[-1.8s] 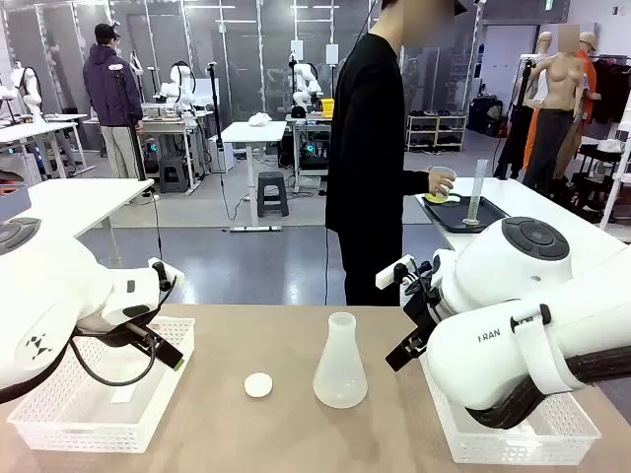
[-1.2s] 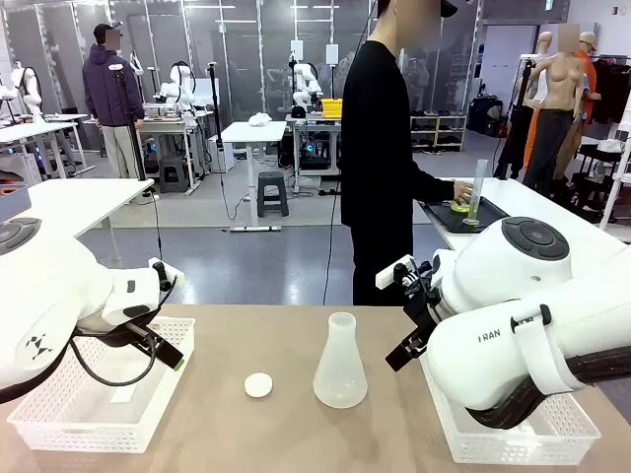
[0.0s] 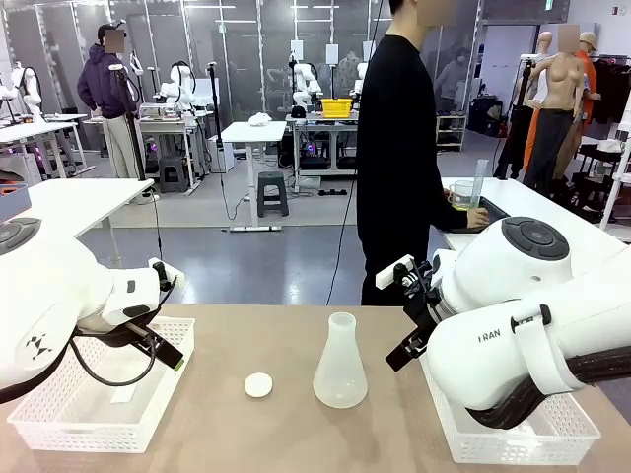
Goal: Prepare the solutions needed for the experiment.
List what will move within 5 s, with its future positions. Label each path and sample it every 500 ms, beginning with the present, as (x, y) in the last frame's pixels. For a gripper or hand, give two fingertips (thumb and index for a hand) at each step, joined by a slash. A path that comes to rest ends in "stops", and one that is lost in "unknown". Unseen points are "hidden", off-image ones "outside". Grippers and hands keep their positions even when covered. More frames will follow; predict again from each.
clear plastic beaker: (463, 196) (463, 196) (463, 196) (463, 196) (463, 196) (463, 196) (462, 195) (461, 193) (451, 188) (421, 187) (378, 190)
plastic graduated cylinder: (477, 192) (478, 192) (478, 192) (478, 192) (478, 192) (478, 192) (473, 189) (464, 183) (428, 180) (375, 183) (316, 188)
hand on the left: (482, 209)/(488, 213) (480, 208)/(486, 213) outside outside outside outside outside (462, 197)/(466, 203) (430, 194)/(434, 204) (380, 195)/(382, 206) (324, 200)/(323, 210)
hand on the right: (450, 190)/(454, 195) (452, 192)/(456, 197) outside outside outside outside outside (447, 178)/(454, 181) (440, 172)/(449, 175) (414, 169)/(425, 174) (377, 169)/(388, 177)
robot's left gripper: (178, 364)/(147, 343) (184, 317)/(150, 300) (180, 306)/(145, 288) (193, 307)/(160, 294) (203, 288)/(180, 293) (210, 295)/(187, 297) (210, 280)/(194, 290) (207, 278)/(192, 288) (208, 275)/(195, 285) (206, 272)/(194, 284) (199, 261)/(193, 281)
robot's right gripper: (426, 339)/(393, 364) (438, 301)/(401, 323) (448, 287)/(407, 308) (447, 283)/(406, 301) (420, 287)/(380, 290) (432, 291)/(393, 297) (422, 283)/(383, 276) (422, 286)/(384, 277) (416, 278)/(384, 257) (414, 280)/(382, 258) (406, 271)/(385, 240)

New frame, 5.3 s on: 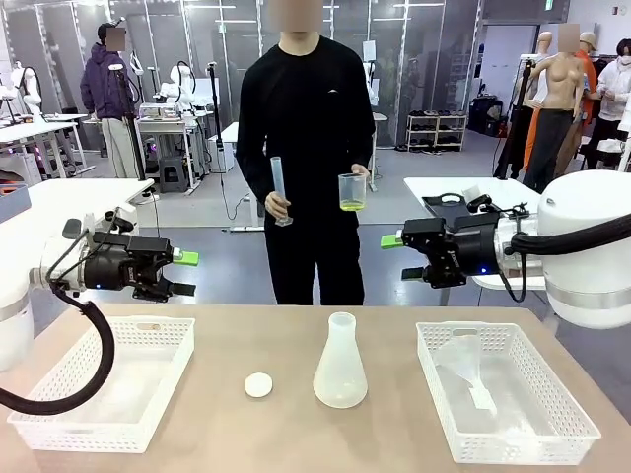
clear plastic beaker: (352, 192) (345, 207) (348, 229) (350, 249) (332, 258) (327, 259) (328, 259) (328, 260) (328, 266) (342, 270) (352, 268)
plastic graduated cylinder: (280, 191) (269, 205) (265, 218) (257, 229) (238, 242) (230, 249) (231, 252) (233, 255) (240, 256) (257, 258) (270, 258)
hand on the left: (290, 203)/(287, 212) (279, 217)/(275, 227) (275, 232)/(270, 243) (269, 245)/(261, 258) (250, 258)/(242, 271) (244, 264)/(238, 278) (245, 267)/(240, 281) (247, 270)/(243, 284) (256, 270)/(250, 284) (271, 273)/(268, 287) (283, 274)/(281, 288)
hand on the right: (354, 169)/(366, 179) (351, 183)/(360, 193) (357, 203)/(365, 217) (361, 220)/(368, 236) (342, 227)/(349, 242) (335, 228)/(345, 243) (335, 227)/(344, 241) (333, 227)/(344, 241) (333, 232)/(345, 246) (348, 235)/(360, 249) (357, 234)/(370, 247)
robot's left gripper: (198, 264)/(196, 291) (189, 257)/(195, 293) (183, 250)/(193, 288) stops
robot's right gripper: (399, 274)/(382, 243) (397, 275)/(382, 241) (397, 274)/(383, 240) (413, 304)/(389, 286) (465, 318)/(437, 327) (466, 317)/(443, 331) (471, 294)/(476, 328) (467, 293)/(474, 326) (463, 314)/(474, 342) (465, 325)/(480, 349) (459, 335)/(477, 357)

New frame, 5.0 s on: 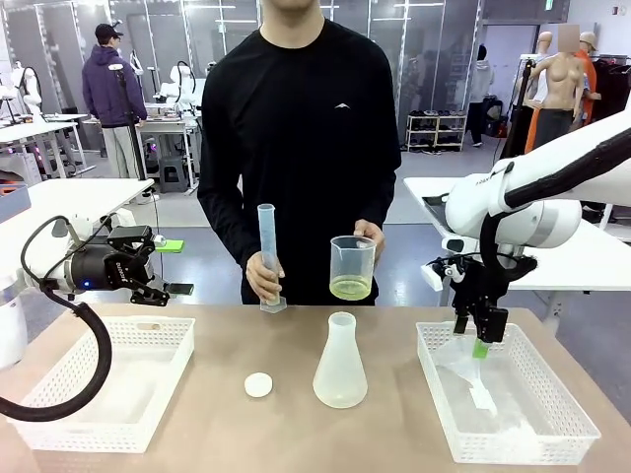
translucent plastic funnel: (464, 368) (464, 368) (464, 368) (464, 366) (464, 359) (468, 324) (480, 250) (477, 239) (465, 236) (400, 230) (343, 233)
clear plastic beaker: (352, 268) (351, 267) (350, 265) (349, 262) (348, 261) (346, 262) (343, 262) (340, 263) (342, 264) stops
robot's right gripper: (459, 335)/(477, 357) (456, 344)/(477, 362) (457, 347)/(475, 358) (466, 354)/(467, 354) (467, 352)/(468, 352) (473, 309)/(474, 310) (487, 235)/(488, 237) (485, 237)/(486, 240) (481, 237)/(482, 239) (394, 227)/(395, 229) (350, 234)/(352, 236)

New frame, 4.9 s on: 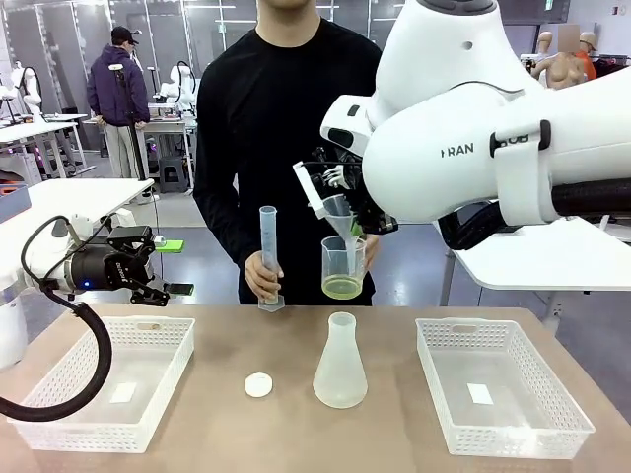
translucent plastic funnel: (344, 230) (337, 244) (333, 255) (334, 269) (335, 279) (335, 290) (335, 301) (336, 309) (339, 314) stops
robot's right gripper: (353, 230)/(354, 233) (350, 245)/(351, 248) (345, 258)/(346, 261) (346, 271)/(347, 274) (348, 280)/(349, 283) (347, 292)/(348, 295) (346, 304)/(347, 307) (343, 302)/(349, 319) (340, 292)/(354, 328) stops

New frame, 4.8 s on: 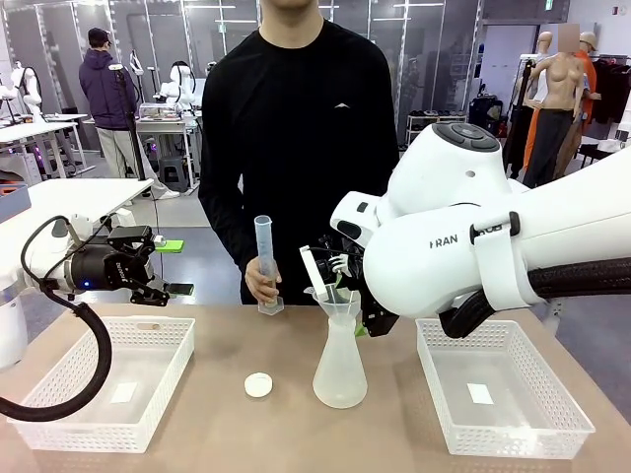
plastic graduated cylinder: (267, 265) (271, 266) (274, 263) (277, 260) (280, 257) stops
hand on the left: (280, 279)/(277, 293) (282, 280)/(277, 295) (279, 269)/(274, 286) (275, 259)/(271, 278) (272, 248)/(268, 270) (272, 246)/(267, 269) (272, 245)/(266, 270) (272, 245)/(265, 269) (272, 244)/(265, 268) stops
hand on the right: outside outside outside outside (386, 219)/(397, 228) (382, 227)/(394, 233) (375, 230)/(387, 235) (371, 231)/(385, 234) (368, 232)/(382, 234) (365, 234)/(379, 235) (357, 235)/(371, 236)
robot's right gripper: (341, 288)/(358, 331) (341, 288)/(358, 331) (387, 245)/(388, 290) (464, 263)/(446, 295) (457, 255)/(438, 287) (472, 280)/(454, 278) (460, 284)/(459, 251) (463, 305)/(465, 268) stops

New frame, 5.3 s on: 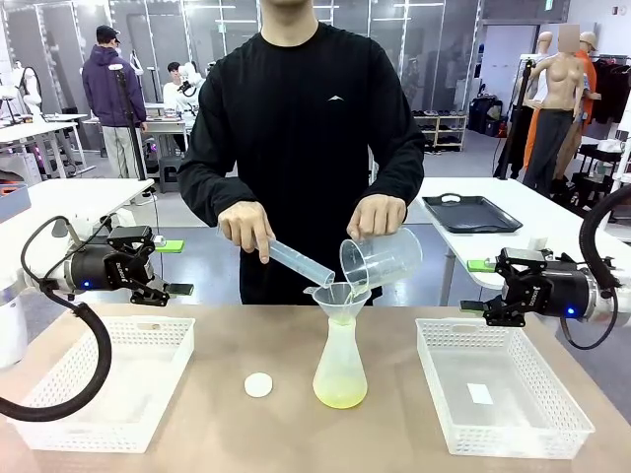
clear plastic beaker: (382, 259) (381, 259) (378, 258) (365, 268) (360, 269) (360, 265) (398, 271) (473, 288) (496, 339) (503, 348) (503, 348)
plastic graduated cylinder: (277, 252) (277, 252) (279, 258) (262, 253) (255, 253) (252, 254) (289, 253) (378, 252) (447, 309) (455, 314) (454, 314)
hand on the left: (274, 238)/(265, 262) (274, 238)/(265, 262) (275, 248)/(271, 271) (266, 258)/(267, 278) (261, 259)/(262, 278) (258, 258)/(259, 276) (290, 255)/(298, 272) (383, 251)/(387, 270) (452, 304)/(447, 326) (437, 311)/(440, 328) (270, 292)/(272, 300)
hand on the right: (353, 236)/(366, 236) (352, 236)/(365, 236) (372, 225)/(382, 230) (371, 236)/(381, 245) (366, 239)/(376, 247) (363, 235)/(373, 243) (394, 241)/(405, 246) (461, 255)/(477, 261) (500, 305)/(513, 310) (501, 305)/(522, 313) (380, 296)/(386, 300)
robot's right gripper: (459, 304)/(467, 266) (459, 304)/(467, 266) (460, 304)/(467, 266) (460, 304)/(467, 266) (460, 304)/(467, 266) (459, 304)/(467, 266) (458, 305)/(463, 267) (450, 285)/(431, 250) (451, 298)/(414, 268) (451, 295)/(415, 264) (433, 299)/(397, 270)

